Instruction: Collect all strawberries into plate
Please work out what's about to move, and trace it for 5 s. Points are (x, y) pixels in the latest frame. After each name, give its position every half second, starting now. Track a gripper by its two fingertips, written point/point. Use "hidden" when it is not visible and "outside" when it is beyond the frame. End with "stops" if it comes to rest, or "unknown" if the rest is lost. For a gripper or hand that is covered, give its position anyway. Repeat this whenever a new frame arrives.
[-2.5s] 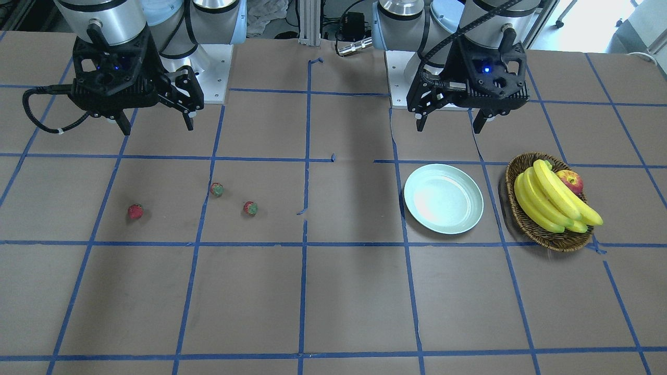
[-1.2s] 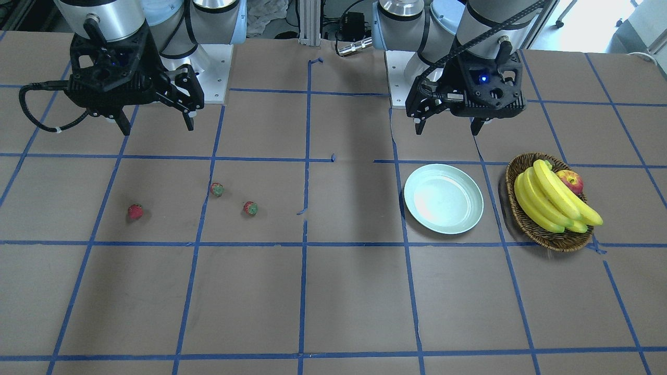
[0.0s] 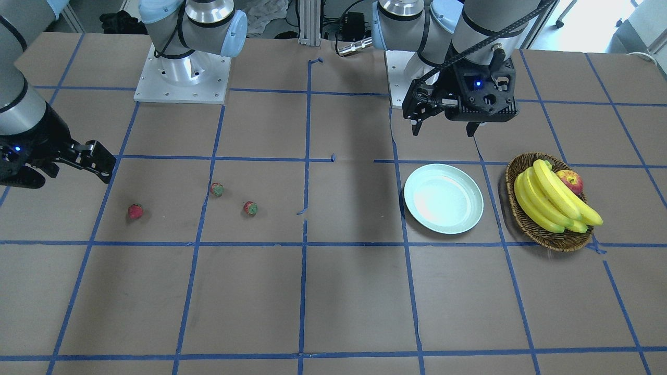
red strawberry: (134, 213) (134, 213) (134, 213) (136, 216) (140, 223) (148, 229) (264, 201) (300, 188) (321, 181) (321, 185) (320, 189)
robot's right gripper: (109, 178)/(59, 173) (149, 209)/(109, 207) (153, 209)/(117, 207) (151, 206)/(121, 204) (142, 208)/(131, 207) (155, 226)/(143, 223) (274, 198)/(262, 196) (321, 175)/(310, 175) (329, 177)/(307, 176) (275, 188)/(238, 187) (225, 185)/(189, 185)

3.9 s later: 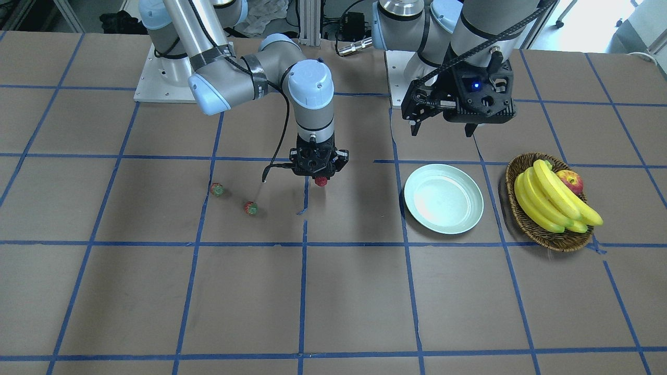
strawberry with green leafy top: (217, 190) (217, 190) (217, 190) (217, 190) (221, 190) (248, 189) (275, 189) hidden hidden hidden (343, 200)
robot's right gripper: (330, 176)/(312, 175) (297, 185)/(261, 184) (230, 187)/(193, 187) (227, 182)/(193, 183) (231, 186)/(200, 187) (224, 189)/(211, 190) (265, 191)/(252, 191) (336, 190)/(323, 189) (355, 195)/(338, 193) (326, 197)/(289, 193) (271, 207)/(235, 207)

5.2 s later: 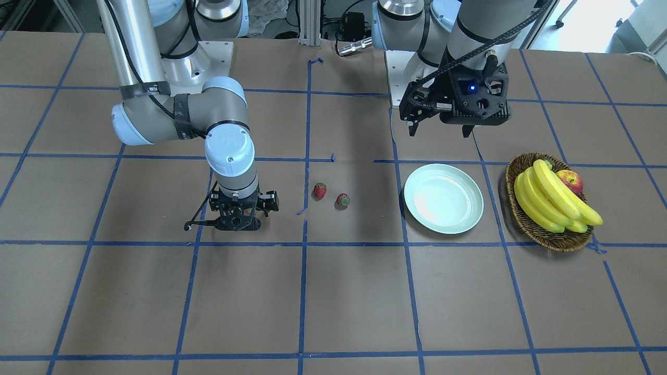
strawberry with green leafy top: hidden hidden (280, 208) (303, 210) (330, 211) stops
robot's left gripper: (460, 134)/(412, 134) (459, 134)/(412, 134) (458, 134)/(410, 134) (457, 134)/(410, 133) (457, 133)/(410, 133) (458, 133)/(410, 133) (457, 133)/(410, 133) (457, 134)/(410, 133) (457, 134)/(410, 133) (454, 137)/(407, 136) (399, 164)/(358, 162)
robot's right gripper: (266, 212)/(230, 212) (253, 210)/(241, 210) (281, 209)/(268, 208) (327, 211)/(315, 210) (340, 206)/(318, 205) (266, 180)/(225, 178) (208, 145)/(160, 142) (181, 141)/(130, 134) (178, 144)/(126, 138) (171, 142)/(117, 135) (171, 142)/(117, 134)

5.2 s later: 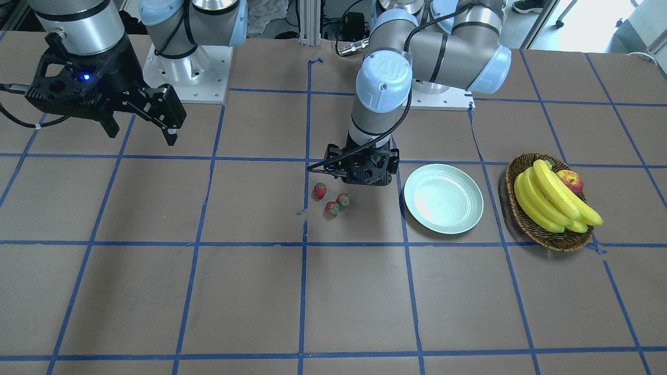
red strawberry: (320, 191) hidden hidden hidden hidden hidden hidden hidden (443, 209) stops
robot's left gripper: (376, 178)/(338, 176) (350, 192)/(318, 194) (336, 188)/(306, 196) (331, 184)/(309, 190) (325, 189)/(315, 192) (365, 190)/(354, 193) (422, 193)/(411, 195) (433, 191)/(411, 194) (392, 200)/(355, 200) (347, 203)/(318, 198) (339, 210)/(315, 204)

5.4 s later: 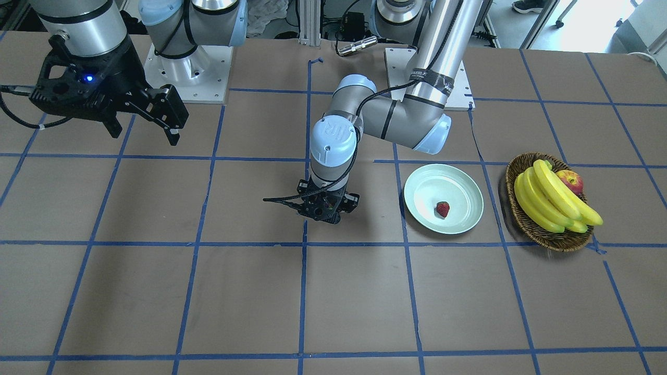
strawberry with green leafy top: hidden hidden hidden hidden (343, 197) hidden hidden hidden hidden hidden (424, 196)
robot's left gripper: (338, 213)/(315, 207) (334, 213)/(319, 209) (349, 217)/(336, 214) (415, 197)/(403, 195) (433, 183)/(407, 183) (386, 193)/(353, 197) (355, 195)/(327, 198) (350, 199)/(339, 200) (398, 200)/(386, 201) (433, 195)/(420, 195) (455, 189)/(415, 188)

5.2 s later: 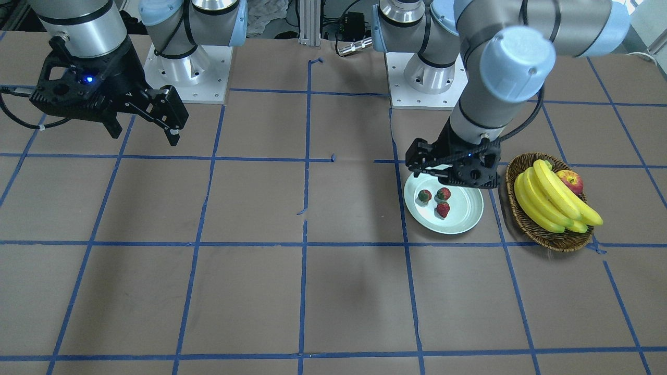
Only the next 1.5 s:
robot's left gripper: (464, 167)/(418, 164) (478, 143)/(427, 137) (476, 152)/(426, 148) (476, 151)/(426, 147)

